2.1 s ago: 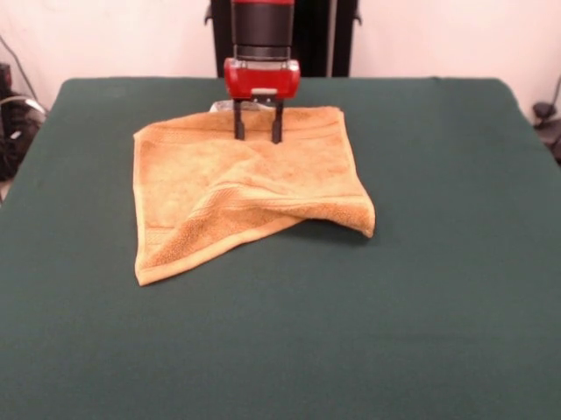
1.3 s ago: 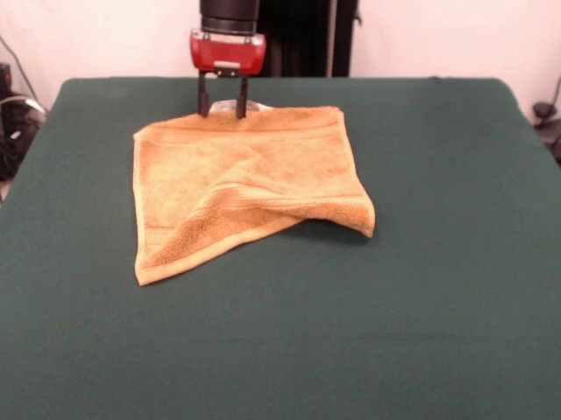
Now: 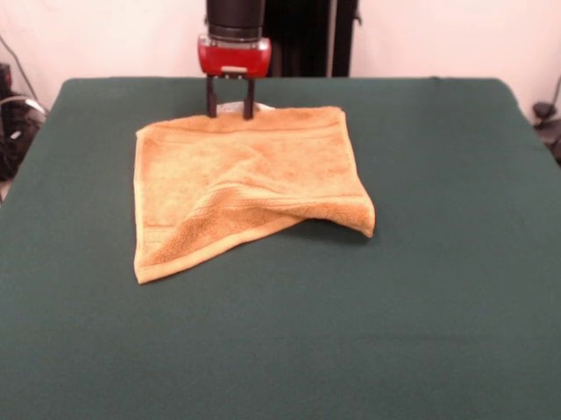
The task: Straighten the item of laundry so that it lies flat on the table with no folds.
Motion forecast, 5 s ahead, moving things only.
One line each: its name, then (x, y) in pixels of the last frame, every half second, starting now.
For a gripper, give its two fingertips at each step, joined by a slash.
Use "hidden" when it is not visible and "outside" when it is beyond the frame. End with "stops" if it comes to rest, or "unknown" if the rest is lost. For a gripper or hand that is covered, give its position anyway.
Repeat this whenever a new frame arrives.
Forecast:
gripper: (249, 117)/(223, 116) (250, 120)/(224, 119) (250, 120)/(224, 119) (250, 120)/(224, 119) (250, 120)/(224, 119) (250, 120)/(224, 119) (235, 119)/(230, 119) stops

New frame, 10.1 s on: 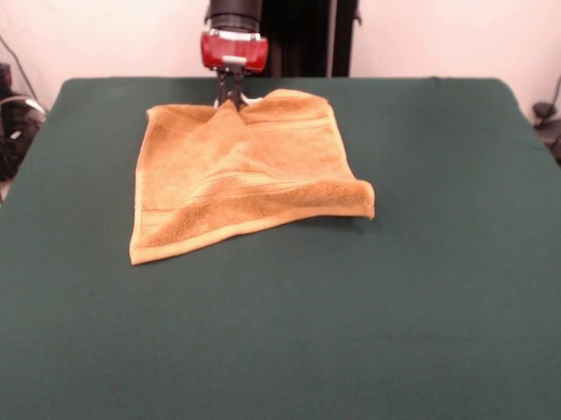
orange towel: (242, 168) (242, 168) (242, 169) (242, 169) (244, 162) (246, 154) stops
gripper: (235, 111)/(235, 111) (235, 110)/(235, 110) (237, 110)/(232, 110) (241, 110)/(216, 108) (241, 109)/(216, 107) (252, 84)/(228, 83) (247, 79)/(223, 78) (257, 97)/(232, 97) (258, 111)/(232, 112) (248, 120)/(221, 120) (243, 135)/(215, 135)

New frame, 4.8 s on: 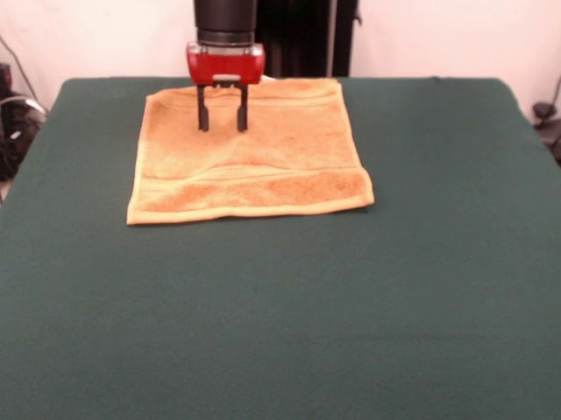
gripper: (243, 128)/(215, 128) (234, 148)/(205, 147) (230, 168)/(201, 167) (229, 169)/(201, 167) (229, 170)/(201, 168) stops

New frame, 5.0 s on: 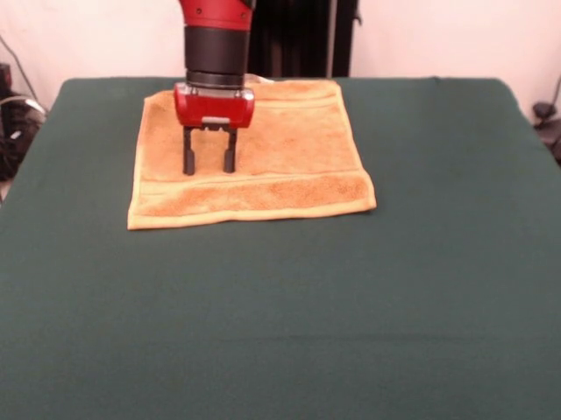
orange towel: (246, 155) (246, 155) (246, 155) (246, 155) (246, 155) (246, 155) (247, 154) (247, 154) (249, 153) (255, 152) (258, 150)
gripper: (228, 173)/(199, 172) (228, 173)/(199, 172) (228, 173)/(199, 173) (228, 173)/(199, 173) (228, 173)/(199, 173) (229, 172)/(200, 172) (229, 166)/(200, 163) (239, 151)/(211, 147) (261, 146)/(234, 143) (270, 142)/(243, 139) (291, 117)/(265, 115)

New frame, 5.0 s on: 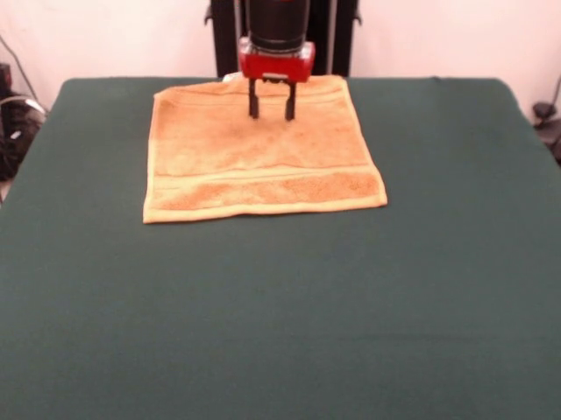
gripper: (290, 119)/(264, 116) (305, 103)/(280, 101) (313, 108)/(288, 107) (313, 109)/(288, 108) (313, 110)/(288, 108) (313, 110)/(289, 108) (313, 110)/(289, 108) (313, 110)/(288, 108) (313, 110)/(288, 108) (313, 110)/(289, 109) (315, 116)/(290, 114)

